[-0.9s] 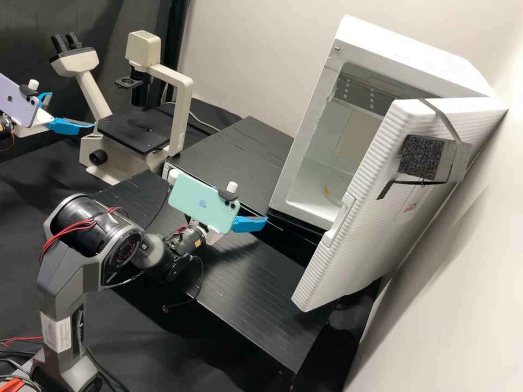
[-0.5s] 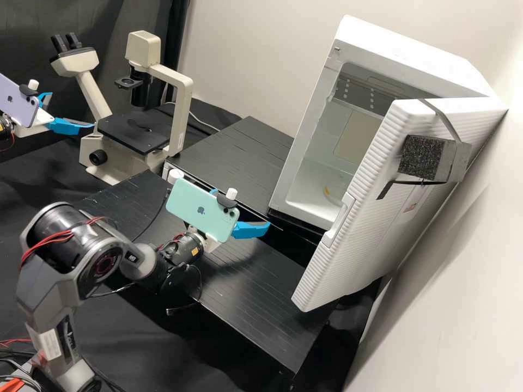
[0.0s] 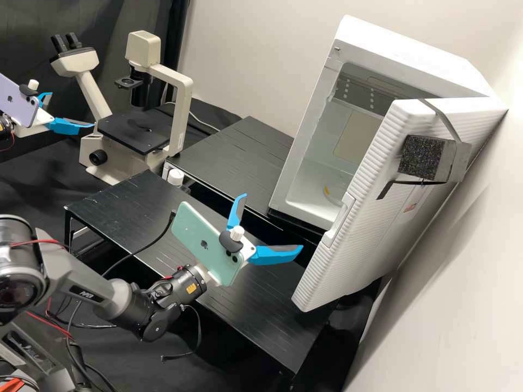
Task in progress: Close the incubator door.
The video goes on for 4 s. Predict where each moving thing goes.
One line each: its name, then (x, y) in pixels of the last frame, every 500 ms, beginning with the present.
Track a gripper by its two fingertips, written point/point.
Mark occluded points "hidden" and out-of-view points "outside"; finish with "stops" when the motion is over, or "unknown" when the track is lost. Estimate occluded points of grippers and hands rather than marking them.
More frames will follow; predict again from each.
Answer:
white incubator door: (398, 195) (401, 198) (410, 205) (414, 208) (408, 204) (405, 201) (405, 201) (396, 193) (380, 171)
right blue gripper: (302, 246)/(246, 194) (316, 256)/(258, 198) (330, 269)/(282, 215) (343, 283)/(293, 220) (344, 277)/(286, 204) (347, 279)/(291, 211) (347, 281)/(296, 213) (334, 267)/(282, 197) (288, 203)/(218, 154)

